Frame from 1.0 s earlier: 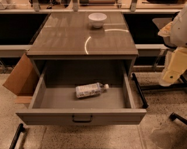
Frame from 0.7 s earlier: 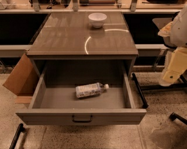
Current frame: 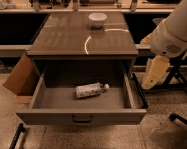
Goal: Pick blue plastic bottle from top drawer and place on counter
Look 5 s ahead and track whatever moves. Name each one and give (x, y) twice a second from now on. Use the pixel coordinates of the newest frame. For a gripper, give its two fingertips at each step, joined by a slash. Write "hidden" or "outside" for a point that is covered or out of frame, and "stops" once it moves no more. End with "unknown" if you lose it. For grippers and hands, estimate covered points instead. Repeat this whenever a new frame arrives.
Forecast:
robot gripper with yellow fingers: (146, 87)/(141, 43) (131, 90)/(126, 51) (129, 91)/(124, 52) (117, 93)/(113, 60) (109, 96)/(105, 66) (103, 98)/(100, 69) (101, 97)/(98, 69) (96, 99)/(93, 71) (91, 101)/(87, 75) (88, 99)/(84, 82) (88, 95)/(85, 84)

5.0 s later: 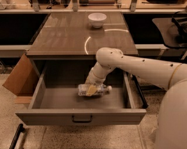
clear plastic bottle with white cap: (93, 90) (105, 80) (116, 71) (115, 66) (112, 53) (105, 44) (98, 40) (95, 42) stops
robot gripper with yellow fingers: (88, 95)/(85, 84) (100, 86)/(96, 74) (111, 77)/(108, 63) (110, 73)/(106, 59) (106, 60)/(101, 47) (100, 51)/(95, 37) (92, 47)/(89, 34) (88, 48)/(85, 36) (87, 49)/(84, 36) (90, 51)/(88, 34) (97, 55)/(96, 28)

